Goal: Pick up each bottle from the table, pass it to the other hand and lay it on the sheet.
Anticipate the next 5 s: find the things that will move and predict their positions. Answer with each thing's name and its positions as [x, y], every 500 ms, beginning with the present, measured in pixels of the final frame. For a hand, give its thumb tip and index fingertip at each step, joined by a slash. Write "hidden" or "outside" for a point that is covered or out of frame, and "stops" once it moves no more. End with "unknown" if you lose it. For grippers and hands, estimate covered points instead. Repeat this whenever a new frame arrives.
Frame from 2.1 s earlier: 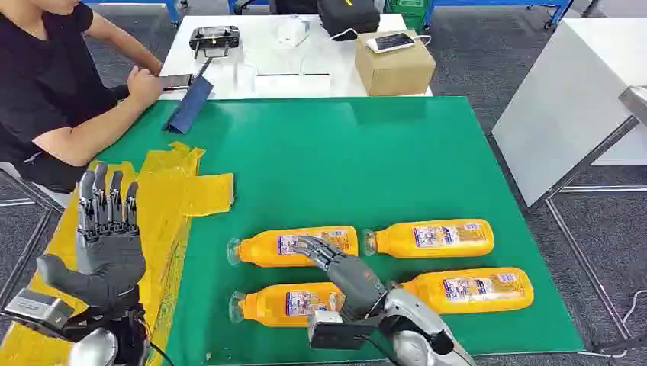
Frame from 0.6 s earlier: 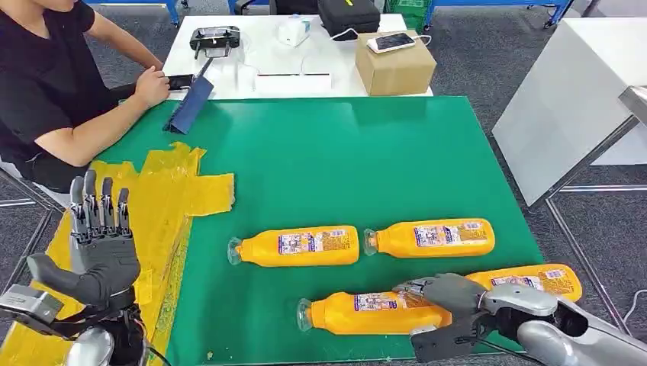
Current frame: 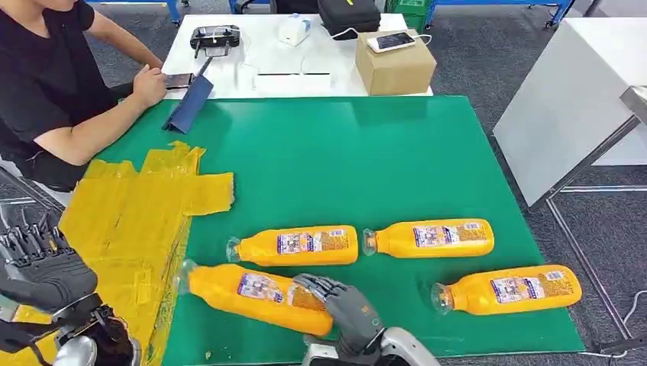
orange detergent bottle: [259, 297] [246, 264] [248, 248] [235, 255] [207, 279] [189, 294] [188, 294] [186, 295] [94, 273] [41, 257] [84, 258]
left robot hand: [0, 286]/[2, 228] [17, 262]/[19, 240] [96, 255]/[87, 220] [148, 283]/[148, 228] [153, 286]/[152, 229] [159, 289]/[155, 234] [168, 292]/[158, 243] [177, 295]/[161, 252] [123, 262]/[76, 232] [98, 241]/[41, 216] [139, 251]/[115, 214]
right robot hand: [306, 339]/[294, 279] [285, 317]/[287, 253] [286, 307]/[294, 240] [277, 311]/[285, 245] [257, 329]/[257, 263] [244, 340]/[238, 275] [241, 341]/[232, 277] [238, 342]/[226, 280] [255, 322]/[252, 253] [273, 301]/[276, 229] [284, 289]/[283, 219]
human hand on the left: [148, 66]/[166, 78] [143, 65]/[162, 77] [136, 65]/[161, 80] [138, 65]/[160, 79] [144, 64]/[162, 78] [145, 64]/[163, 78] [139, 65]/[159, 77] [133, 66]/[156, 77] [131, 66]/[156, 77] [139, 67]/[162, 77] [158, 68]/[175, 77]

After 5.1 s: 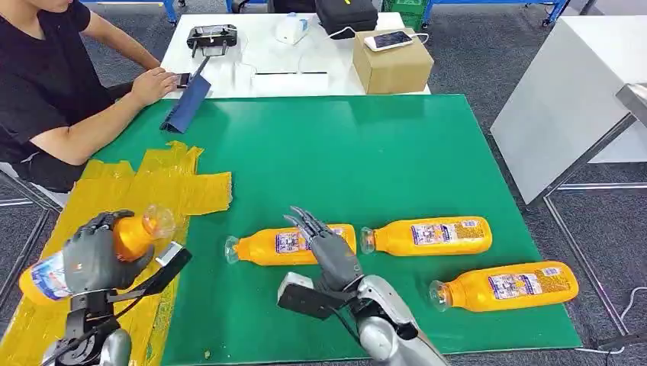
orange detergent bottle: [93, 258] [117, 254] [141, 251] [152, 247] [152, 247] [150, 248] [148, 250] [148, 250] [148, 250] [146, 246] [121, 168]
orange detergent bottle: [296, 247] [296, 247] [296, 247] [296, 244] [289, 237] [279, 228] [269, 219] [261, 210] [235, 214] [190, 247] [166, 270]
left robot hand: [148, 253]/[129, 213] [162, 255]/[153, 209] [177, 258]/[177, 205] [202, 238]/[193, 187] [189, 220]/[178, 175] [145, 215]/[143, 172] [101, 209]/[109, 170] [152, 233]/[140, 186] [208, 262]/[180, 212] [214, 278]/[187, 219] [203, 285]/[181, 233]
right robot hand: [286, 286]/[284, 216] [289, 278]/[289, 214] [292, 269]/[293, 211] [295, 263]/[299, 215] [292, 263]/[299, 217] [284, 264]/[294, 217] [277, 265]/[290, 216] [267, 258]/[285, 207] [246, 266]/[261, 211] [218, 288]/[219, 237] [204, 303]/[195, 252]
human hand on the left: [162, 69]/[178, 77] [152, 67]/[170, 77] [142, 65]/[162, 77] [146, 66]/[164, 78] [145, 67]/[164, 78] [134, 69]/[157, 76] [123, 70]/[151, 74] [132, 67]/[158, 77] [130, 124]/[144, 137] [118, 198]/[112, 227] [104, 169]/[120, 195]

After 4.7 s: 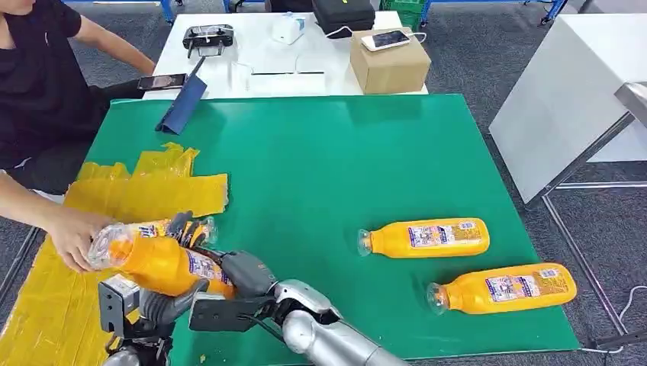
orange detergent bottle: [145, 244] [105, 118] [111, 113] [115, 109] stops
orange detergent bottle: [170, 266] [164, 273] [160, 264] [155, 255] [104, 279] [151, 277] [163, 258] [162, 262] [161, 265] [143, 232] [113, 175]
left robot hand: [205, 282]/[183, 214] [201, 286]/[179, 246] [198, 274]/[173, 232] [194, 262]/[164, 218] [137, 286]/[109, 247] [168, 294]/[173, 245] [183, 287]/[181, 236] [127, 283]/[115, 233] [71, 280]/[49, 230] [61, 270]/[33, 221] [81, 256]/[51, 209]
right robot hand: [207, 298]/[199, 251] [202, 306]/[192, 253] [209, 319]/[205, 258] [216, 330]/[217, 260] [325, 298]/[312, 233] [352, 285]/[338, 216] [352, 293]/[338, 222] [396, 318]/[384, 249] [439, 344]/[430, 276] outside outside
human hand on the left: [113, 222]/[99, 261] [98, 133]/[133, 152] [120, 93]/[145, 110] [139, 64]/[157, 78] [137, 63]/[156, 77] [135, 63]/[156, 78] [133, 62]/[155, 78] [125, 129]/[134, 148] [117, 196]/[113, 218] [107, 204]/[106, 224] [95, 172]/[106, 188]

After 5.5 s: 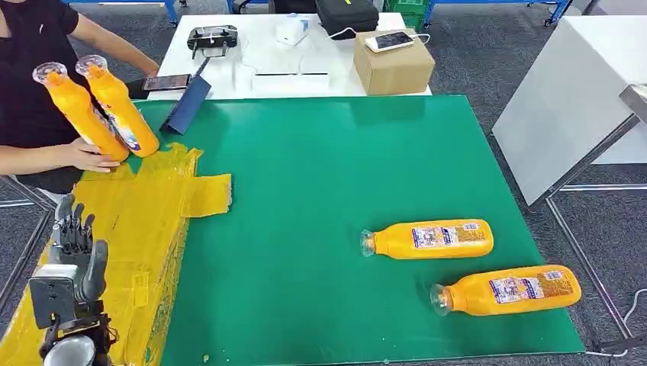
orange detergent bottle: [120, 110] [123, 109] [123, 109] [123, 109] [123, 109] [123, 109] [116, 114] [101, 122] stops
orange detergent bottle: [84, 117] [90, 115] [90, 115] [90, 115] [90, 115] [90, 115] [82, 120] [66, 129] [65, 129] stops
orange detergent bottle: [510, 290] [510, 290] [510, 290] [510, 290] [510, 290] [510, 290] [483, 271] [465, 265] [455, 267] [406, 272] [375, 265]
orange detergent bottle: [431, 240] [431, 240] [431, 240] [431, 240] [431, 240] [431, 240] [422, 239] [402, 231] [403, 225] [411, 232] [414, 230]
left robot hand: [101, 243]/[69, 196] [139, 233]/[84, 187] [144, 228]/[88, 183] [148, 223]/[94, 179] [156, 215]/[105, 170] [160, 213]/[111, 167] [170, 208]/[122, 161] [174, 204]/[127, 155] [171, 208]/[124, 159] [161, 229]/[112, 181] [157, 240]/[109, 190]
right robot hand: outside outside [607, 322]/[613, 251] [585, 322]/[590, 251] [557, 317]/[551, 251] [542, 312]/[530, 251] [489, 291]/[487, 238] [466, 288]/[471, 246] [460, 292]/[462, 251] [422, 299]/[414, 252] [384, 293]/[378, 241]
human hand on the left: [83, 140]/[107, 153] [87, 106]/[105, 115] [135, 64]/[157, 76] [153, 62]/[171, 78] [160, 65]/[179, 78] [154, 64]/[174, 79] [141, 70]/[166, 86] [124, 80]/[140, 94] [127, 79]/[142, 94] [125, 73]/[142, 88] [128, 71]/[145, 83]
human hand on the right: [149, 78]/[160, 78] [149, 78]/[160, 78] [149, 78]/[160, 78] [151, 78]/[162, 79] [151, 78]/[162, 79] [151, 78]/[162, 79] [143, 82]/[154, 84] [125, 91]/[136, 94] [126, 90]/[137, 93] [129, 85]/[140, 88] [131, 82]/[143, 85]

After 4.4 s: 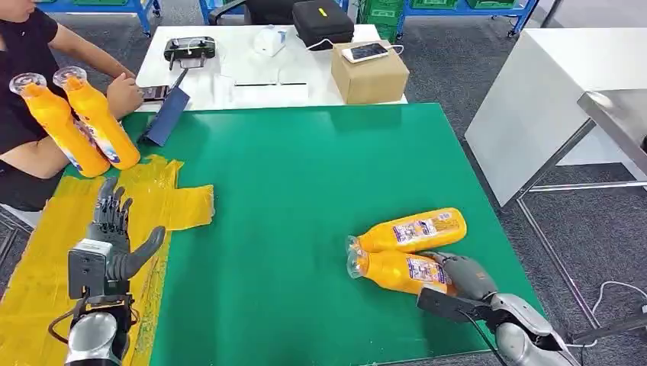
orange detergent bottle: [100, 121] [101, 118] [101, 117] [101, 117] [101, 117] [101, 117] [101, 117] [101, 117] [103, 116] [106, 115] [118, 118]
orange detergent bottle: [64, 127] [64, 125] [64, 124] [64, 124] [64, 124] [64, 124] [64, 124] [64, 124] [67, 123] [70, 122] [84, 125]
orange detergent bottle: [412, 273] [381, 266] [325, 227] [255, 190] [201, 217] [166, 247] [164, 252] [166, 253] [143, 271] [155, 278] [174, 222]
left robot hand: [162, 227]/[112, 179] [158, 238]/[110, 188] [190, 247]/[159, 186] [225, 251]/[201, 182] [216, 255]/[185, 184] [205, 263]/[176, 191] [203, 265]/[170, 220] [207, 266]/[172, 220] [157, 298]/[155, 246] [169, 300]/[174, 254] [192, 263]/[197, 212]
right robot hand: [430, 300]/[422, 254] [392, 294]/[385, 243] [337, 261]/[336, 210] [272, 232]/[276, 180] [230, 254]/[228, 203] [205, 275]/[198, 225] [203, 279]/[196, 228] [203, 284]/[198, 225] [323, 240]/[326, 172] [423, 233]/[421, 159] [517, 205]/[491, 129]
human hand on the left: [124, 74]/[142, 89] [128, 71]/[144, 84] [121, 69]/[140, 84] [114, 68]/[137, 86] [115, 68]/[139, 86] [115, 68]/[139, 86] [115, 68]/[139, 86] [115, 68]/[139, 86] [117, 68]/[141, 86] [126, 68]/[145, 84] [135, 74]/[155, 90]
human hand on the right: [128, 86]/[139, 89] [131, 83]/[142, 86] [130, 81]/[141, 84] [129, 81]/[139, 83] [129, 81]/[139, 83] [129, 81]/[139, 83] [129, 81]/[139, 83] [129, 81]/[139, 83] [131, 81]/[141, 83] [133, 80]/[144, 82] [144, 85]/[154, 88]

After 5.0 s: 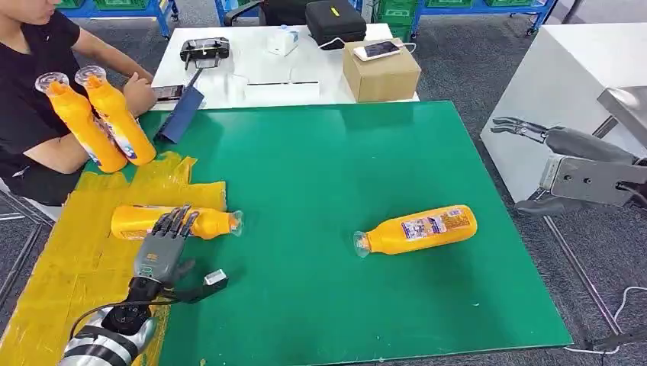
orange detergent bottle: [174, 222] [176, 220] [175, 221] [144, 208] [29, 149] [44, 136] [54, 133] stops
orange detergent bottle: [420, 231] [420, 231] [420, 228] [419, 226] [415, 225] [418, 227] [418, 227] [405, 231] [386, 235] [369, 226] [345, 198]
left robot hand: [192, 263]/[197, 212] [190, 256]/[197, 204] [179, 238]/[174, 185] [174, 226]/[153, 171] [185, 237]/[142, 176] [183, 239]/[137, 178] [186, 233]/[142, 171] [195, 224]/[152, 162] [205, 218]/[165, 157] [203, 220]/[172, 163] [189, 225]/[166, 175]
right robot hand: [517, 205]/[491, 129] [497, 212]/[469, 145] [470, 237]/[453, 185] [444, 255]/[438, 215] [434, 244]/[429, 200] [444, 235]/[439, 191] [447, 237]/[446, 192] [432, 243]/[432, 199] [408, 250]/[407, 209] [389, 250]/[394, 212] [355, 244]/[373, 207]
human hand on the left: [135, 74]/[155, 90] [117, 68]/[139, 85] [127, 140]/[132, 164] [116, 194]/[114, 219] [46, 172]/[73, 183] [61, 165]/[86, 175] [59, 162]/[79, 177] [89, 124]/[106, 142] [135, 76]/[151, 92] [133, 75]/[150, 91] [130, 68]/[147, 84]

